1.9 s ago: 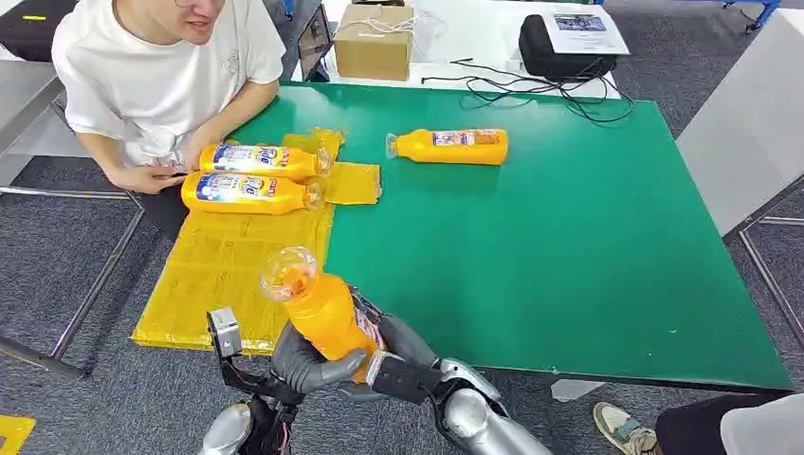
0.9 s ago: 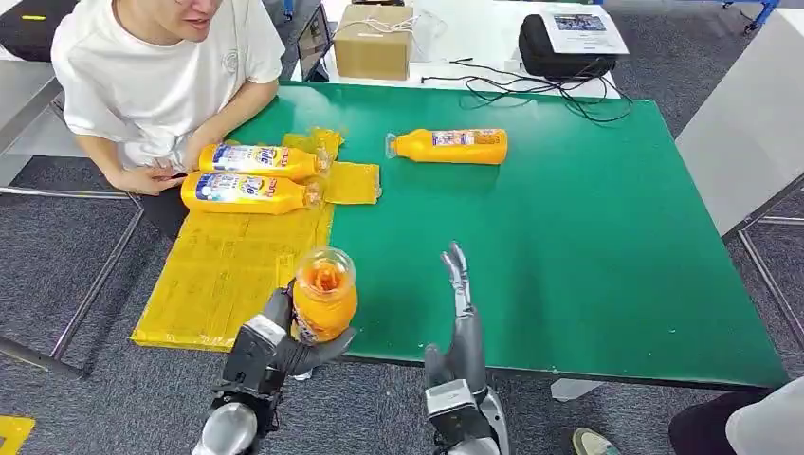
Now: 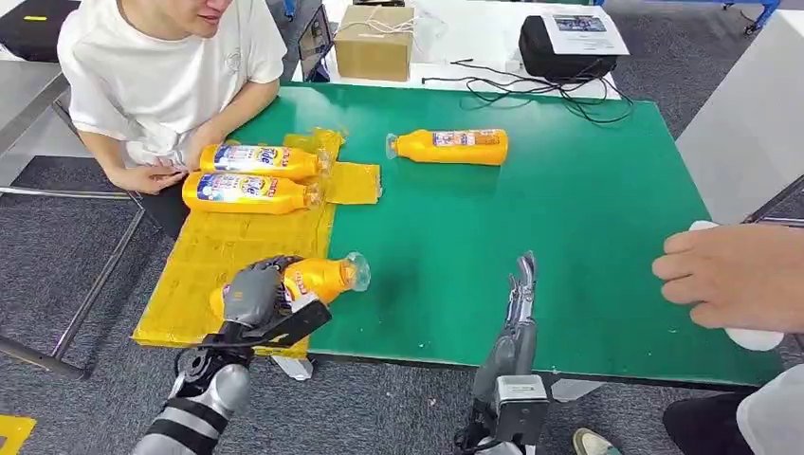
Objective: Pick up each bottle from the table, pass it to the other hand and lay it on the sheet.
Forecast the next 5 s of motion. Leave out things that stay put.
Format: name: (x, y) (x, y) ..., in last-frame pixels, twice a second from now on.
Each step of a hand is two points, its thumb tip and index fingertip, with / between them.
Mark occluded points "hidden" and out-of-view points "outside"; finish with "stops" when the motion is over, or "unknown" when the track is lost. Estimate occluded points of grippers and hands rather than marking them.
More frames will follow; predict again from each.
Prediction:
orange detergent bottle: (286, 284) (279, 274) (289, 277) (298, 285) (307, 294) (301, 288) (271, 259) (241, 231) (235, 225) stops
orange detergent bottle: (450, 147) (450, 147) (450, 147) (453, 198) (456, 249) (457, 279) (457, 279) (457, 279) (456, 272) (455, 263) (454, 253)
left robot hand: (291, 308)/(294, 259) (283, 294)/(294, 248) (314, 287)/(309, 239) (326, 286)/(310, 217) (338, 285)/(310, 195) (337, 279)/(296, 183) (314, 266)/(260, 186) (292, 254)/(224, 189) (310, 253)/(248, 188) (338, 255)/(287, 185) (359, 259)/(316, 186)
right robot hand: (487, 362)/(529, 253) (484, 357)/(523, 251) (476, 356)/(511, 249) (477, 357)/(512, 251) (477, 358)/(512, 253) (478, 351)/(511, 253) (480, 332)/(508, 249) (482, 314)/(504, 246) (481, 300)/(500, 243) (479, 287)/(496, 240) (474, 278)/(492, 239)
human hand of person in white T-shirt on the left: (175, 168)/(188, 173) (172, 101)/(190, 111) (382, 129)/(398, 119) (354, 190)/(360, 200) (326, 251)/(322, 281) (287, 260)/(283, 298) (233, 192)/(244, 220) (179, 123)/(204, 143) (166, 108)/(193, 127) (162, 106)/(189, 126) (161, 102)/(187, 123)
human hand of person in white T-shirt on the right: (185, 152)/(190, 171) (192, 151)/(196, 170) outside outside outside outside outside (197, 92)/(195, 123) (193, 93)/(191, 123) (189, 95)/(187, 123) (186, 94)/(184, 121)
bystander's human hand: (700, 231)/(665, 248) (725, 212)/(690, 227) outside outside outside outside outside (768, 96)/(796, 121) (759, 106)/(788, 130) (748, 120)/(776, 142) (740, 131)/(768, 152)

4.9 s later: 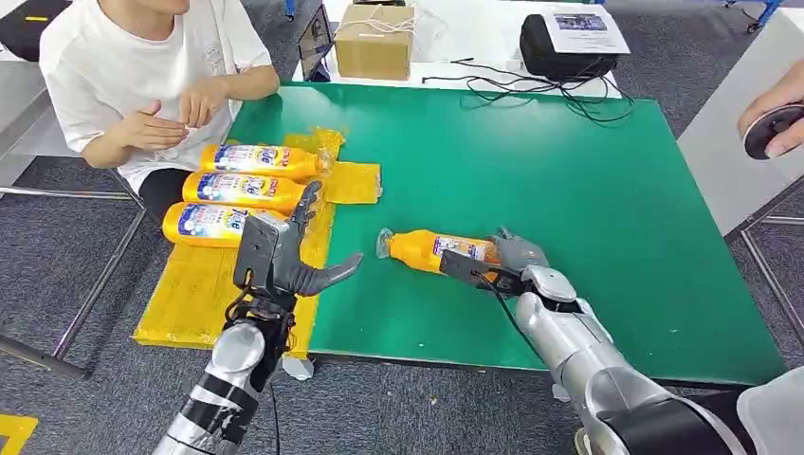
orange detergent bottle: (454, 255) (457, 244) (460, 233) (426, 243) (337, 284) (321, 296) (306, 304) (296, 295) (287, 287) (279, 279) (272, 272)
left robot hand: (361, 256)/(318, 184) (351, 268)/(310, 197) (342, 281)/(302, 210) (347, 307)/(304, 242) (374, 356)/(320, 302) (364, 349)/(325, 281) (354, 342)/(325, 265) (344, 331)/(303, 269) (335, 320)/(281, 273) (322, 308)/(266, 270) (303, 296)/(262, 256)
right robot hand: (477, 277)/(492, 238) (462, 282)/(489, 246) (447, 287)/(486, 255) (419, 309)/(454, 266) (369, 357)/(378, 282) (351, 365)/(358, 291) (336, 372)/(342, 298) (338, 370)/(343, 299) (339, 368)/(345, 300) (349, 365)/(353, 295) (370, 362)/(370, 283)
human hand of person in white T-shirt on the left: (160, 104)/(186, 126) (166, 93)/(191, 113) (173, 82)/(196, 100) (177, 75)/(197, 92) (176, 74)/(195, 94) (171, 73)/(193, 94) (166, 73)/(192, 94) (162, 71)/(188, 93) (158, 69)/(185, 91) (156, 71)/(182, 93) (158, 77)/(179, 99)
human hand of person in white T-shirt on the right: (185, 97)/(183, 123) (191, 85)/(186, 111) (197, 74)/(189, 98) (200, 67)/(190, 91) (197, 68)/(187, 93) (194, 66)/(186, 92) (192, 65)/(184, 90) (190, 63)/(181, 88) (187, 61)/(178, 87) (183, 70)/(174, 94) (176, 93)/(170, 117)

